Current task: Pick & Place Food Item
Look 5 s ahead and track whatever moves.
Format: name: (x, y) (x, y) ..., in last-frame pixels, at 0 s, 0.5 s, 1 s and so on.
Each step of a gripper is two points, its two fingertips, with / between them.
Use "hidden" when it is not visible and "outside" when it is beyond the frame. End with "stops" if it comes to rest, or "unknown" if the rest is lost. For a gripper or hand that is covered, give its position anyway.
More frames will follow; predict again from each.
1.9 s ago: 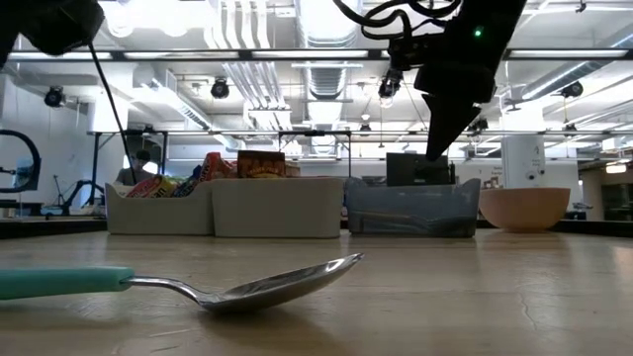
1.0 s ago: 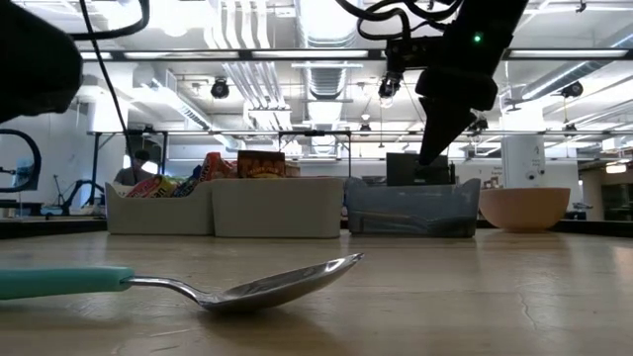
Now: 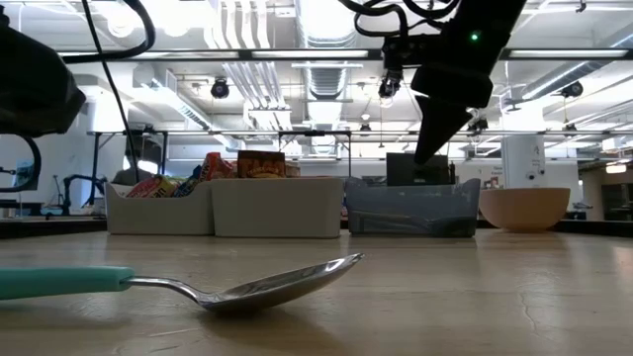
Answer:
glass spice jar: hidden hidden (83, 78) (161, 74) (190, 66) (203, 53) (228, 40) (239, 27) (245, 17) stops
robot's left gripper: outside outside (99, 101)/(92, 67) (182, 98)/(172, 66) (203, 98)/(187, 65) (215, 90)/(200, 59) (241, 67)/(226, 35) (253, 49)/(237, 15) (259, 34)/outside (260, 32)/outside (264, 28)/outside
robot's right gripper: (419, 163)/(420, 162) (379, 145)/(380, 144) (315, 82)/(314, 84) (309, 71)/(309, 75) (295, 33)/(292, 51) outside/(260, 35) outside/(254, 41) outside/(247, 28) outside/(246, 21) outside/(246, 22) outside/(247, 20)

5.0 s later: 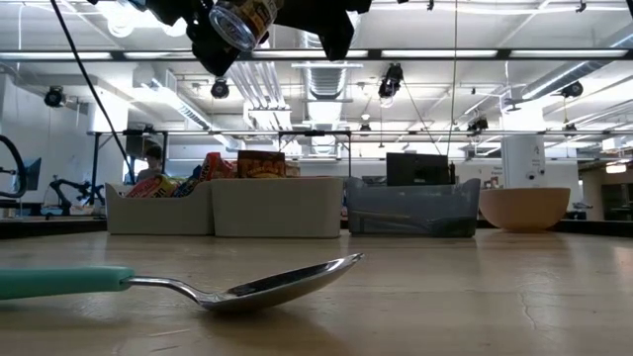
glass spice jar: (247, 14) (247, 15) (247, 17) (249, 22) (259, 41) (287, 80) (320, 130) (323, 171) (323, 183) hidden hidden
robot's left gripper: (264, 28)/outside (264, 29)/outside (260, 43)/outside (260, 63)/outside (240, 50)/outside (223, 63)/(218, 11) (209, 91)/(203, 56) (205, 100)/(204, 68) (204, 101)/(203, 69) (200, 112)/(200, 85) (200, 112)/(200, 85)
robot's right gripper: outside/(247, 20) outside/(247, 21) outside/(247, 18) outside/(247, 15) outside/(251, 27) (273, 58)/(281, 70) (313, 119)/(320, 124) (310, 163)/(318, 167) (311, 171)/(319, 175) (306, 193)/(313, 198) (309, 195)/(316, 200)

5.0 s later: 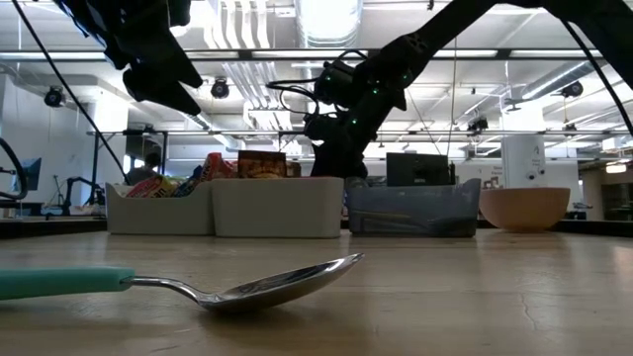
robot's left gripper: (200, 112)/(200, 85) (200, 112)/(200, 85) (200, 112)/(200, 85) (200, 112)/(200, 85) (199, 115)/(198, 88) (198, 116)/(198, 89) (202, 107)/(199, 68) (200, 111)/(194, 74) (187, 123)/(182, 92) (175, 133)/(170, 103) (175, 133)/(170, 103)
robot's right gripper: (309, 195)/(316, 200) (313, 197)/(320, 201) (308, 192)/(318, 198) (309, 192)/(318, 198) (309, 190)/(318, 197) (312, 171)/(321, 179) (324, 132)/(329, 144) (319, 80)/(313, 99) (254, 28)/(259, 73) (163, 76)/(187, 122) (101, 103)/(141, 146)

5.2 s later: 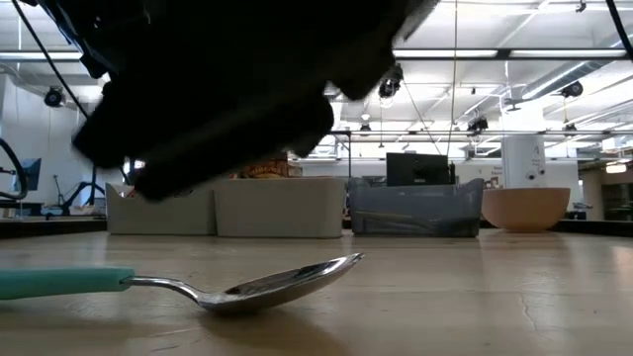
spoon with teal handle: (178, 284) (178, 284) (178, 284) (178, 284) (176, 280) (206, 209) (295, 100) (397, 83) (416, 149) (416, 189) (409, 212)
robot's right gripper: (88, 150)/(140, 185) (119, 266)/(163, 231) (130, 263)/(158, 240) (133, 332)/(160, 290) (159, 311)/(163, 307) (202, 249)/(203, 248) (331, 66)/(331, 66) (410, 85)/(410, 85) (421, 152)/(422, 153) (418, 192)/(419, 192) (412, 213)/(413, 213)

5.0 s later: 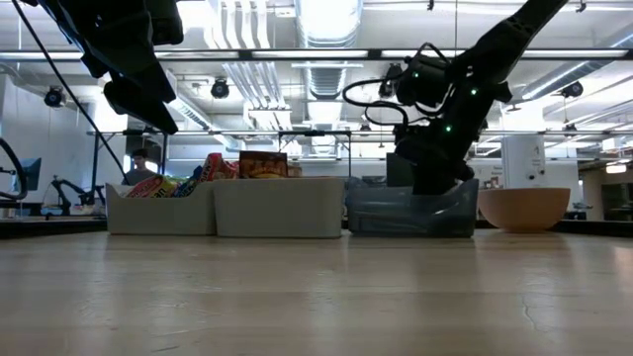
robot's left gripper: (176, 132)/(172, 101) (176, 132)/(172, 101) (176, 132)/(172, 101) (176, 132)/(171, 101) (176, 132)/(171, 101) (176, 132)/(172, 101) (176, 132)/(171, 101) (183, 127)/(179, 98) (216, 67)/(211, 29) (165, 87)/(150, 50) (157, 119)/(144, 90)
robot's right gripper: (412, 213)/(413, 213) (415, 218)/(415, 218) (415, 219)/(416, 219) (410, 218)/(420, 220) (408, 205)/(422, 210) (413, 210)/(426, 211) (410, 170)/(422, 176) (438, 96)/(443, 121) (460, 15)/(432, 58) (500, 12)/(469, 51) (518, 24)/(485, 61)

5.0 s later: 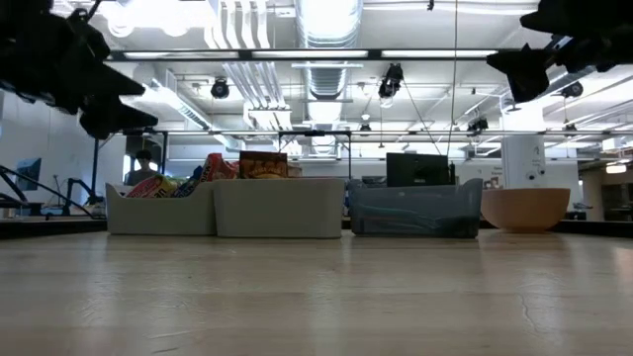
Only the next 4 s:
robot's left gripper: (157, 119)/(144, 90) (161, 133)/(148, 107) (161, 134)/(153, 110) stops
robot's right gripper: (518, 24)/(485, 61) (533, 30)/(497, 67) (525, 53)/(492, 82) (518, 73)/(488, 105) (517, 81)/(488, 111) stops

